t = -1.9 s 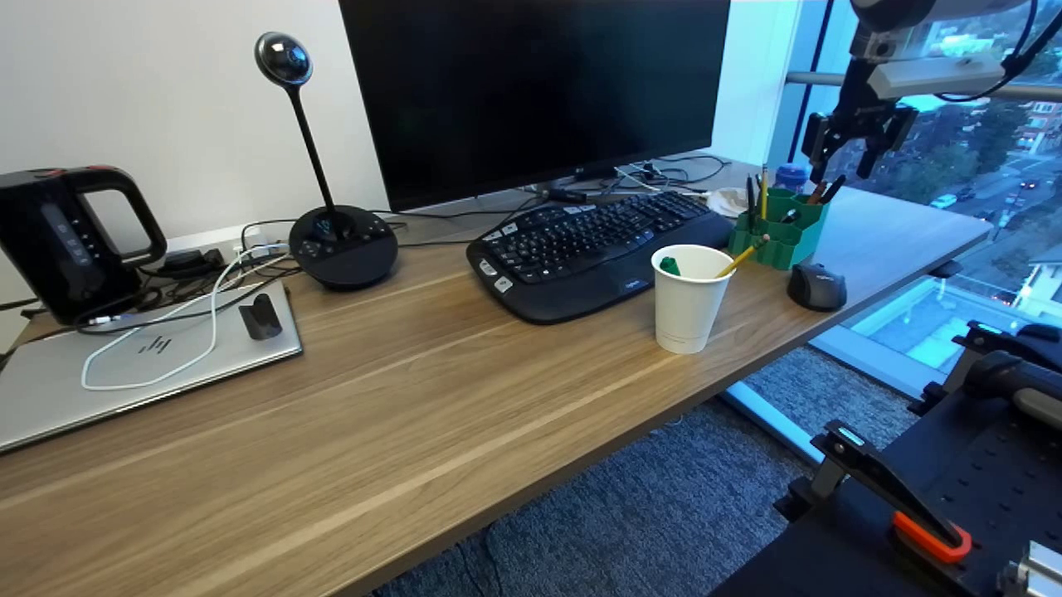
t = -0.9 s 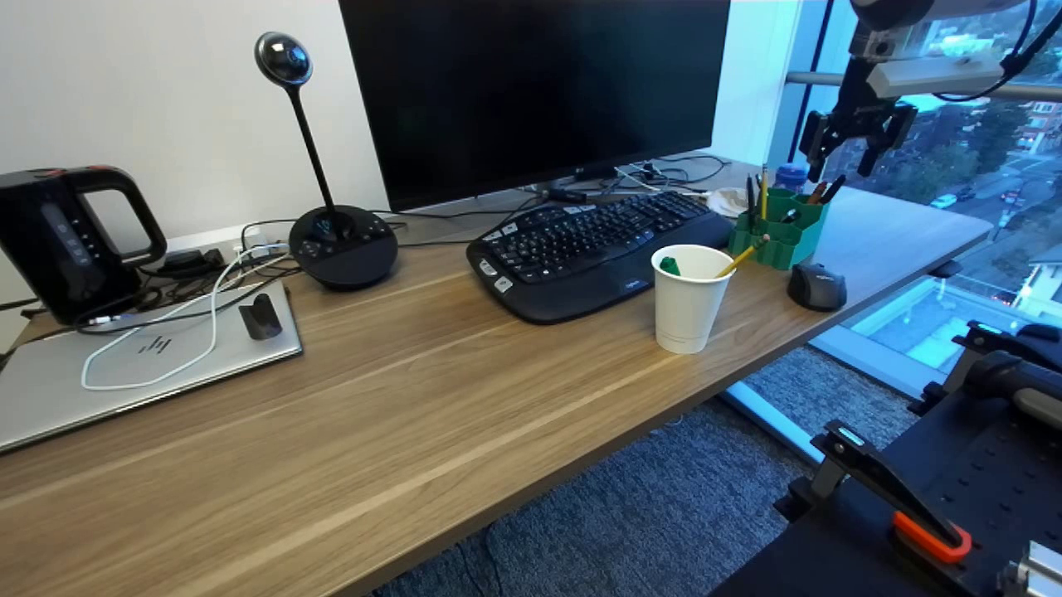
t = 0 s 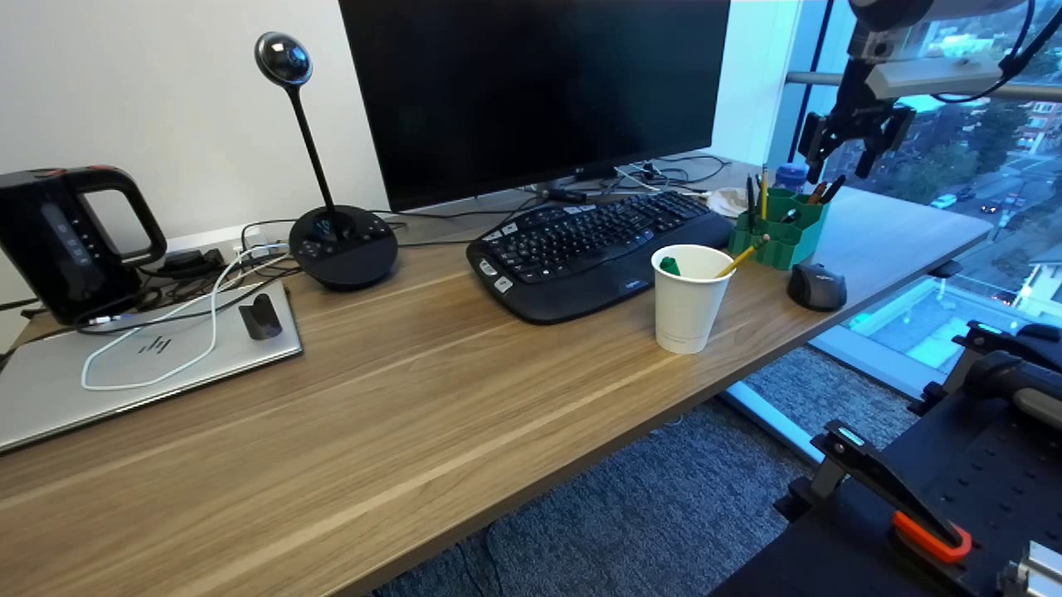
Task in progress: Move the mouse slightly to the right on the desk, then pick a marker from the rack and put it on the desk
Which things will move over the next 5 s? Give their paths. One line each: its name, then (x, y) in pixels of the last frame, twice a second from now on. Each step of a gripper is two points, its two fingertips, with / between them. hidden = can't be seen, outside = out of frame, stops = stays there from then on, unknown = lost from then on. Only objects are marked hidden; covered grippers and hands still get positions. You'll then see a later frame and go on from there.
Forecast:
gray marker with black cap: (818, 211) (818, 211) (816, 209) (814, 205) (812, 195) (810, 185) (807, 179) (805, 174) (803, 171) (791, 163) (783, 173)
gripper: (860, 177)/(813, 182) (842, 187)/(826, 189) (835, 181)/(827, 182) (830, 176)/(822, 177) (828, 163)/(819, 164) (826, 151)/(817, 152) (820, 145)/(812, 146) (817, 142)/(809, 143) (815, 136)/(806, 137) (806, 125)/(798, 127) (798, 128)/(789, 129)

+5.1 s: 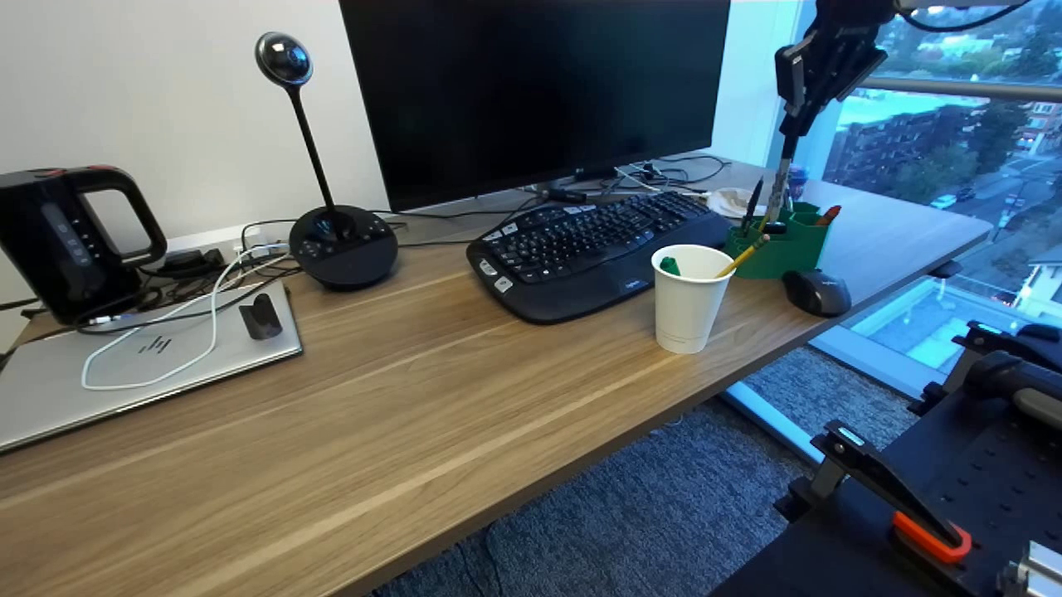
gray marker with black cap: (782, 174) (785, 206) (789, 237) (792, 265) (793, 282) (788, 283) (779, 275) (770, 267) (770, 270) (757, 291) (745, 308)
gripper: (797, 132)/(788, 133) (803, 175)/(794, 177) (800, 197)/(791, 198) (799, 221)/(789, 223) (793, 240)/(783, 243) (785, 246)/(775, 248) (774, 235)/(764, 237) (767, 223)/(757, 225) (763, 229)/(753, 230) (773, 230)/(743, 235) (788, 219)/(726, 228)

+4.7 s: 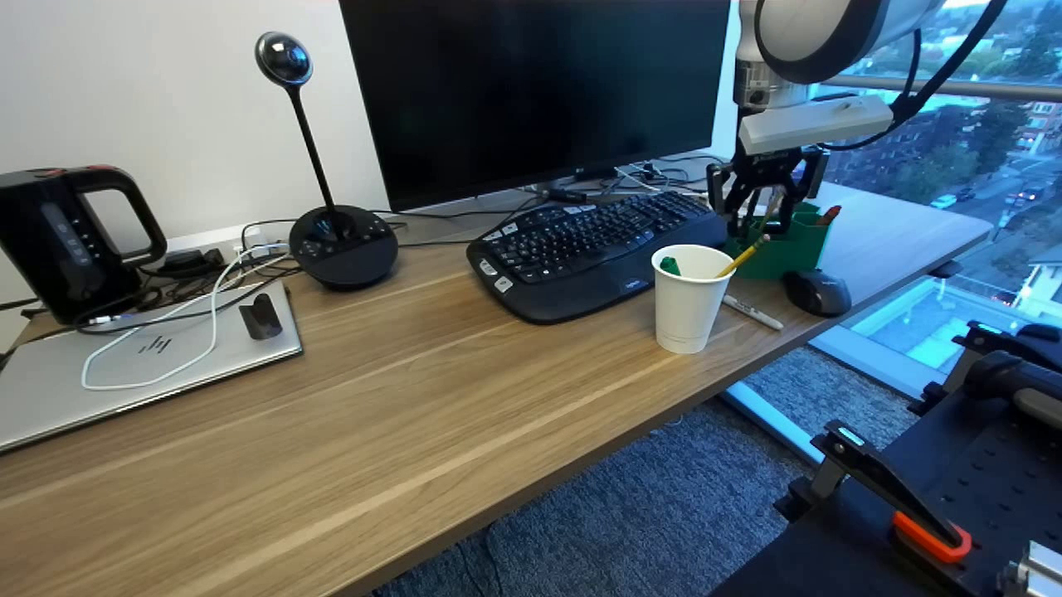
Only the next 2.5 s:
gripper: (781, 225)/(734, 233) (789, 217)/(726, 227) (815, 194)/(747, 205) (902, 144)/(827, 161) (938, 131)/(865, 150) (938, 132)/(866, 151)

